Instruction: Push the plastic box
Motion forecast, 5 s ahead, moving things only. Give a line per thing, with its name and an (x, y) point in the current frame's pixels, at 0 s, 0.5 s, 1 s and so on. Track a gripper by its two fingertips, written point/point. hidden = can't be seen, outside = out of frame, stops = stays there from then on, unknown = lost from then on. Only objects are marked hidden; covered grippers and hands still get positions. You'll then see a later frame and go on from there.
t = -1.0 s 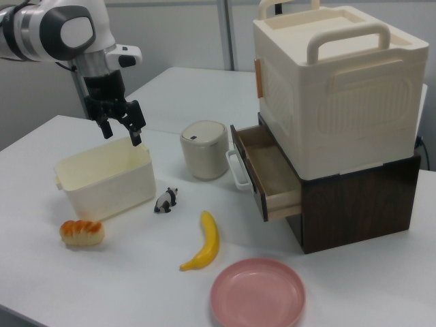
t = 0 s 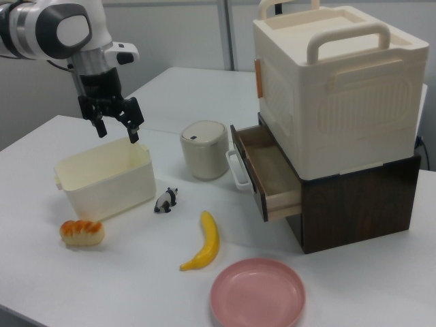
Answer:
cream plastic box: (106, 179) (106, 179) (106, 179) (106, 179) (105, 176) (103, 172) (102, 169) (100, 167) stops
gripper: (135, 142)/(106, 137) (126, 159)/(90, 160) (133, 166)/(98, 174) (131, 177)/(98, 187) (131, 183)/(99, 193) (129, 173)/(98, 184) (126, 171)/(97, 183) (122, 162)/(93, 174) (122, 160)/(87, 170) (136, 155)/(97, 162) (132, 147)/(101, 144)

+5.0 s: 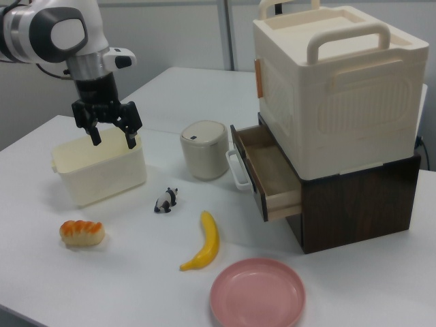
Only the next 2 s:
gripper: (132, 147)/(100, 145) (136, 146)/(109, 139) (136, 148)/(109, 140) (143, 139)/(116, 130) (144, 135)/(117, 127)

